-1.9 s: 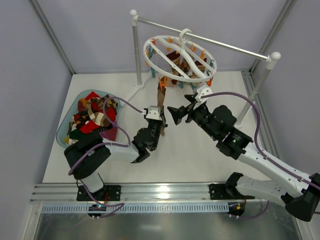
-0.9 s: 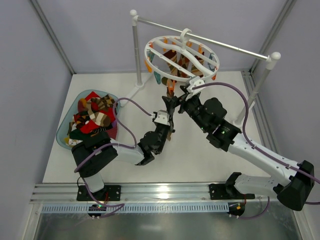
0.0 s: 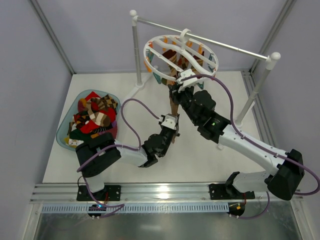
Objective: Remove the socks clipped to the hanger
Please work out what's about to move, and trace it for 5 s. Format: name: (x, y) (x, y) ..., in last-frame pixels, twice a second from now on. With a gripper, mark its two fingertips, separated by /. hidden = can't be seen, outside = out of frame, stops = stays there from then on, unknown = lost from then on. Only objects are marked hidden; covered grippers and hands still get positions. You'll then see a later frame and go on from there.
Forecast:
plain brown sock: (174, 115) (171, 115) (141, 110) (116, 107) (99, 112) (101, 117) (98, 117) stops
striped sock with maroon cuff: (170, 63) (170, 64) (166, 75) stops
tan argyle sock: (182, 65) (184, 65) (176, 70) (175, 70) (176, 70) stops
striped sock with olive toe: (197, 66) (198, 67) (190, 70) (190, 71) (191, 72) stops
robot's left gripper: (179, 114)/(179, 114) (175, 113)/(175, 113) (143, 99)/(143, 99) (112, 93)/(112, 93) (87, 104)/(87, 104) (85, 114)/(85, 114) (82, 120)/(88, 107) (83, 122)/(91, 109) (88, 124)/(99, 112) (97, 120)/(110, 110) (100, 118)/(114, 109)
robot's right gripper: (169, 85)/(173, 83) (174, 82)/(176, 81) (169, 84)/(189, 77) (170, 84)/(190, 78) (169, 84)/(190, 78) (170, 85)/(190, 78) (169, 85)/(190, 78) (169, 86)/(190, 79) (180, 90)/(201, 83) (178, 94)/(198, 87) (175, 89)/(193, 83)

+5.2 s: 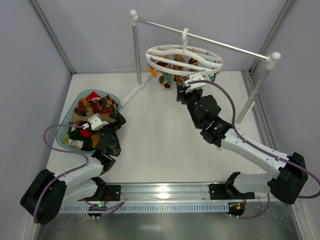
white round clip hanger: (184, 61) (187, 60) (190, 59) (194, 58) (195, 58) (195, 58) (194, 58) (193, 58) (193, 58) (192, 57) (191, 55)
striped sock with maroon cuff: (165, 74) (166, 75) (156, 82) (154, 87) (155, 88) (157, 88) (158, 91) (160, 97) (165, 107) (167, 110) (167, 109)
tan argyle sock: (178, 70) (177, 71) (167, 76) (160, 82) (161, 81) (162, 80) (162, 79) (162, 80) (159, 85) (159, 91) (160, 94)
striped sock with olive toe: (192, 74) (189, 72) (178, 74) (167, 74) (167, 74) (168, 74) (169, 75) (168, 76) (165, 79) (161, 86) (158, 90)
robot's left gripper: (101, 118)/(116, 109) (105, 116)/(120, 108) (118, 112)/(135, 107) (141, 103)/(158, 105) (151, 94)/(167, 95) (155, 91)/(164, 90) (160, 94)/(160, 94) (163, 100)/(163, 100) (169, 111)/(169, 111) (171, 113)/(171, 113) (171, 114)/(171, 114)
robot's right gripper: (178, 83)/(189, 80) (193, 76)/(197, 75) (216, 69)/(219, 69) (225, 69)/(227, 69) (224, 69)/(227, 69) (224, 68)/(227, 68) (221, 68)/(232, 70) (228, 72)/(248, 77) (221, 80)/(241, 81) (190, 90)/(208, 82) (166, 90)/(181, 79)

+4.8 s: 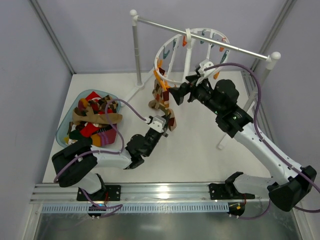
white round clip hanger: (191, 56) (191, 54) (191, 55) (191, 57) (191, 56) (191, 56) (191, 56) (191, 56) (195, 50) (193, 52) (192, 52)
striped sock with maroon cuff: (167, 109) (167, 109) (166, 111) (163, 113) (164, 113) (164, 114) (165, 116) (166, 121) (141, 112) (108, 108) (95, 112)
robot's left gripper: (171, 113)/(171, 113) (170, 115)/(170, 115) (168, 117)/(168, 117) (164, 117)/(164, 117) (166, 119)/(166, 119) (166, 119)/(166, 119) (166, 119)/(166, 119) (165, 119)/(165, 119) (143, 108)/(143, 108) (99, 101)/(99, 101) (82, 116)/(82, 116)
robot's right gripper: (170, 88)/(185, 78) (166, 89)/(182, 78) (165, 96)/(180, 85) (158, 102)/(172, 91) (157, 100)/(172, 91) (156, 94)/(170, 87) (163, 86)/(168, 84) (165, 84)/(168, 83) (161, 88)/(179, 82) (163, 89)/(181, 83) (163, 90)/(181, 84)

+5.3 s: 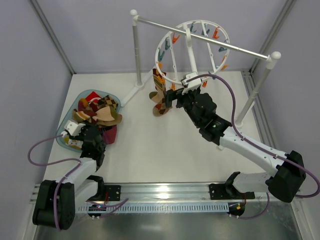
tan argyle sock: (162, 100) (162, 100) (162, 100) (162, 100) (162, 100) (161, 100) (161, 100) (162, 103) (173, 111) (171, 112) (167, 113)
striped sock with olive toe: (158, 87) (158, 87) (157, 87) (157, 87) (157, 88) (157, 88) (157, 88) (157, 89) (155, 93) stops
robot's left gripper: (84, 120)/(84, 120) (77, 125)/(87, 111) (84, 120)/(97, 107) (116, 105)/(134, 102) (148, 98)/(164, 101) (155, 100)/(170, 102) (163, 102)/(163, 102) (168, 110)/(168, 110) (176, 117)/(176, 117) (172, 115)/(172, 115) (169, 119)/(169, 119)
robot's right gripper: (165, 91)/(183, 84) (165, 91)/(183, 84) (166, 91)/(184, 85) (174, 91)/(193, 85) (185, 91)/(205, 86) (186, 92)/(206, 87) (187, 92)/(206, 87) (185, 94)/(204, 88) (171, 107)/(187, 96) (156, 102)/(172, 89) (151, 97)/(167, 86)

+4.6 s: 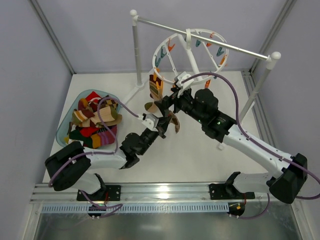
tan argyle sock: (171, 113) (167, 113) (166, 114) (166, 115) (166, 121) (163, 123) (148, 118) (114, 106) (100, 106) (97, 108) (95, 108)
robot's left gripper: (172, 115)/(172, 115) (169, 119)/(169, 119) (168, 121)/(168, 121) (168, 122)/(168, 122) (168, 122)/(168, 122) (166, 122)/(166, 122) (148, 111)/(148, 111) (107, 101)/(107, 101) (87, 103)/(87, 103) (93, 114)/(93, 114) (86, 116)/(95, 107)
robot's right gripper: (155, 102)/(171, 89) (150, 97)/(167, 86) (152, 94)/(170, 86) (158, 91)/(172, 86) (166, 87)/(170, 85) (168, 87)/(171, 86) (159, 92)/(177, 86) (158, 92)/(177, 86) (158, 93)/(176, 86) (163, 93)/(182, 87) (163, 93)/(183, 87)

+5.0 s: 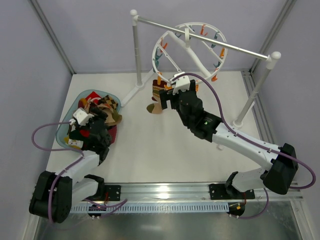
striped sock with olive toe: (158, 97) (157, 97) (156, 96) (156, 95) (157, 95) (158, 94) (164, 99) (178, 115) (182, 119) (184, 120) (187, 121)
robot's left gripper: (86, 116)/(95, 107) (86, 116)/(100, 104) (114, 105)/(132, 102) (140, 93)/(157, 96) (146, 92)/(160, 95) (156, 89)/(161, 90) (167, 101)/(167, 101) (182, 116)/(182, 116) (183, 118)/(183, 118) (187, 121)/(187, 121) (192, 122)/(192, 122)
robot's right gripper: (163, 93)/(183, 87) (164, 94)/(183, 88) (170, 97)/(190, 90) (181, 102)/(201, 95) (183, 103)/(203, 96) (182, 103)/(202, 96) (182, 103)/(202, 96) (185, 104)/(205, 97) (180, 104)/(199, 97) (173, 101)/(192, 94) (171, 98)/(190, 93)

